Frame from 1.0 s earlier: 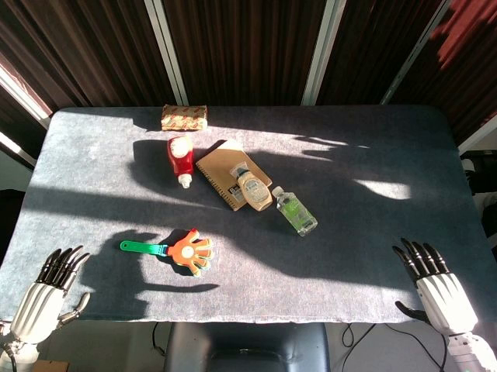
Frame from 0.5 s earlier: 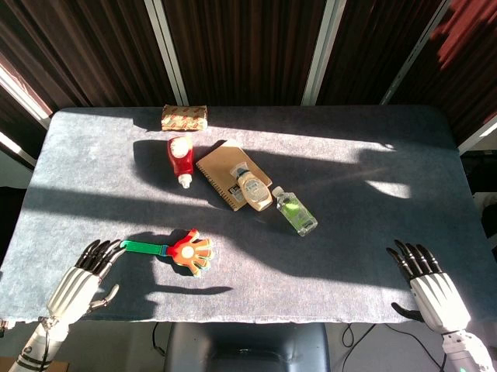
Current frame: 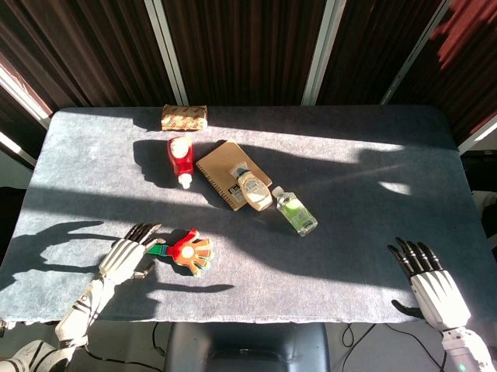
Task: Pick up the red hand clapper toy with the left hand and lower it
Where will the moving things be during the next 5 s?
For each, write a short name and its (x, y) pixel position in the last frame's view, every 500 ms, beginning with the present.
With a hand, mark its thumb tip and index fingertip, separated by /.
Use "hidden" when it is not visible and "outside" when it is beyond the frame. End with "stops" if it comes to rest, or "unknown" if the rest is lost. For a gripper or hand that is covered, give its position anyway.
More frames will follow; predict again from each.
red hand clapper toy: (175, 251) (175, 251) (174, 252) (175, 252) (177, 247) (172, 233) (166, 226) (178, 238) (134, 198) (109, 190) (189, 223)
left robot hand: (154, 263)/(165, 241) (155, 257)/(164, 236) (160, 258)/(166, 239) (163, 257)/(167, 240) (166, 254)/(169, 237) (161, 247)/(164, 230) (155, 242)/(156, 225) (158, 250)/(164, 233) (128, 219)/(127, 202) (124, 211)/(116, 206) (172, 239)/(174, 223)

